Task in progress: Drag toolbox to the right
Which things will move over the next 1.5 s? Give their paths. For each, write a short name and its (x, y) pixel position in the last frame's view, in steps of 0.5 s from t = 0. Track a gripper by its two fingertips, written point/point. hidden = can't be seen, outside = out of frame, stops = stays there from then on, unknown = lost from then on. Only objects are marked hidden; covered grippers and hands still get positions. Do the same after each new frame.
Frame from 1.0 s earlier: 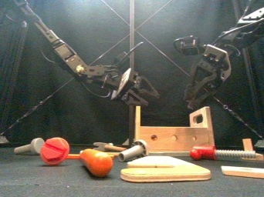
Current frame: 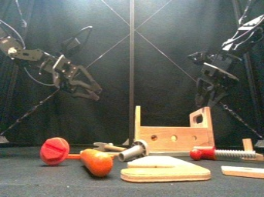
robot's left gripper: (98, 93)/(101, 87) (86, 99)/(83, 92) (84, 100)/(81, 93) (83, 101)/(80, 93)
robot's right gripper: (197, 101)/(208, 104) (196, 115)/(207, 116) (196, 115)/(205, 116) (197, 114)/(202, 115)

